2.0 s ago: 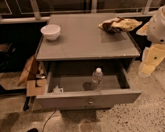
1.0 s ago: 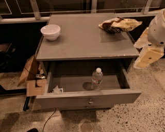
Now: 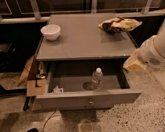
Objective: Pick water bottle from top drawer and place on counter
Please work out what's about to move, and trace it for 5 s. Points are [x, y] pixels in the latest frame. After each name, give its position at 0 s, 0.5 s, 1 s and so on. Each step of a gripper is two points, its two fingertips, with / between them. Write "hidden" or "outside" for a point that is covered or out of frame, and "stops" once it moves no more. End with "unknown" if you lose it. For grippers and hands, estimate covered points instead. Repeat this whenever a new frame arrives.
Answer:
robot gripper: [124, 67]/[125, 65] [115, 71]/[116, 69] [106, 75]/[107, 73] [106, 76]/[107, 73] [106, 77]/[106, 75] [104, 81]/[107, 74] [103, 88]/[111, 67] [101, 87]/[110, 68] [99, 87]/[109, 68] [97, 86]/[106, 68] [93, 86]/[103, 68]

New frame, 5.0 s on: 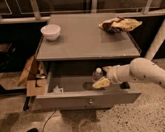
clear water bottle: [97, 80] [97, 80] [97, 80] [96, 80] [96, 80] [97, 76] [95, 67] [95, 65] [93, 58] [91, 50] [89, 43]
robot gripper: [93, 86]/[103, 68] [91, 85]/[99, 68] [89, 84]/[96, 70] [91, 80]/[94, 73] [91, 79]/[94, 73] [90, 74]/[94, 68] [89, 64]/[93, 58] [88, 63]/[93, 56] [86, 55]/[91, 48] [83, 46]/[88, 40] [81, 39]/[87, 33]

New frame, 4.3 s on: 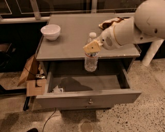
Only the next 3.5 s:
clear water bottle: [92, 53] [90, 45] [88, 38] [86, 33] [87, 34] stops
robot gripper: [84, 48]/[89, 42] [82, 42]/[87, 36] [80, 35]/[85, 29] [79, 30]/[84, 25] [80, 31]/[85, 26] stops

